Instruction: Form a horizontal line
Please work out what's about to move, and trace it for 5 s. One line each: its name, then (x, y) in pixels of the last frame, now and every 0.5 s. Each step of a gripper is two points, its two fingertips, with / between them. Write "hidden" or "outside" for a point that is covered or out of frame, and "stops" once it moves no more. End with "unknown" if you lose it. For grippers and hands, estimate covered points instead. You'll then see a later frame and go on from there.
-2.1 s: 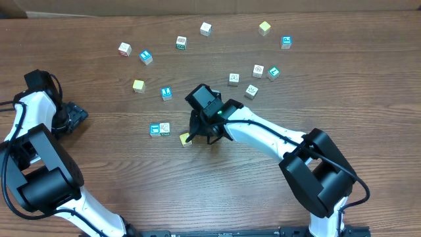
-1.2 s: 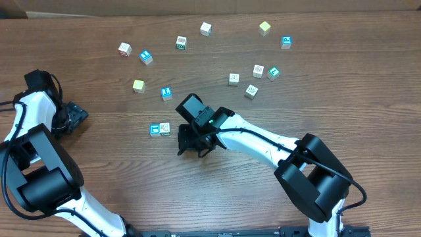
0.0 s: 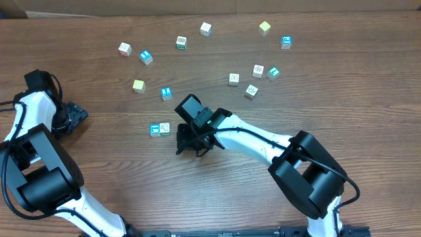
robot's right gripper: (184, 144)/(184, 144) (181, 134)/(181, 134) (186, 128)/(186, 128) (203, 115)/(203, 115) (204, 120)/(204, 120) (199, 125)/(199, 125) (192, 127)/(192, 127) (191, 127)/(191, 127) (188, 127)/(188, 127) stops

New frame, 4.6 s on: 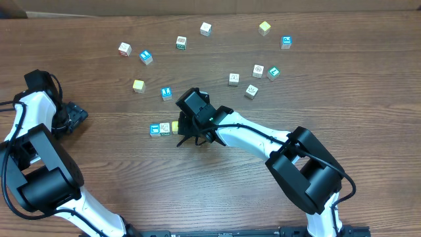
robot's right gripper: (186, 126)/(186, 126) (186, 126)/(186, 126) (185, 127)/(185, 127) (185, 126)/(185, 126) (185, 126)/(185, 126) (184, 125)/(184, 125) (184, 123)/(184, 123) (184, 124)/(184, 124) (187, 114)/(187, 114) (181, 99)/(181, 99) (177, 107)/(177, 107)

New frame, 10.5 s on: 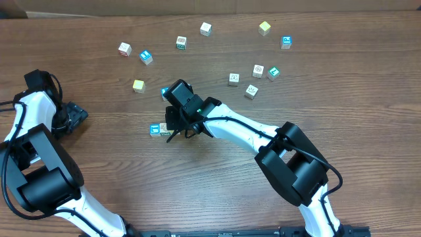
white picture block with yellow face: (251, 92) (251, 92) (251, 92) (251, 92) (251, 92) (252, 92) (255, 94) (259, 96) stops
robot's right gripper: (174, 120)/(174, 120) (172, 119)/(172, 119) (182, 109)/(199, 109) (204, 89)/(207, 89) (248, 71)/(249, 71) (249, 89)/(257, 90) (253, 93)/(267, 96) (256, 93)/(275, 97) (265, 89)/(266, 89) (266, 95)/(266, 95) (269, 93)/(269, 93)

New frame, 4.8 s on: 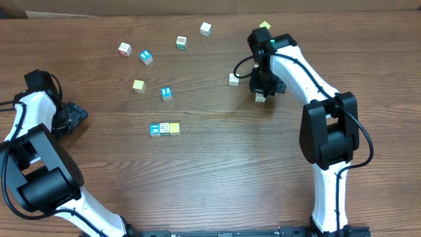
robot's right gripper: (267, 93)/(267, 93) (274, 99)/(274, 99) (281, 94)/(281, 94) (263, 94)/(263, 94) (263, 94)/(263, 94) (264, 94)/(264, 94) (262, 94)/(262, 94) (265, 95)/(265, 95) (274, 99)/(274, 99) (268, 90)/(283, 94) (253, 78)/(279, 86)

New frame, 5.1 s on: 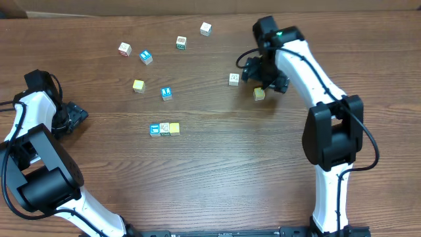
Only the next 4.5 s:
white picture block with yellow face: (259, 94) (259, 94) (259, 94) (256, 94) (249, 92) (242, 91) (236, 99) (235, 109) stops
robot's right gripper: (248, 81)/(274, 89) (247, 93)/(268, 97) (252, 90)/(268, 91) (258, 90)/(266, 90) (260, 88)/(267, 88) (242, 77)/(249, 77) (233, 95)/(240, 96) (228, 101)/(239, 103) (234, 105)/(246, 106) (237, 107)/(249, 108)

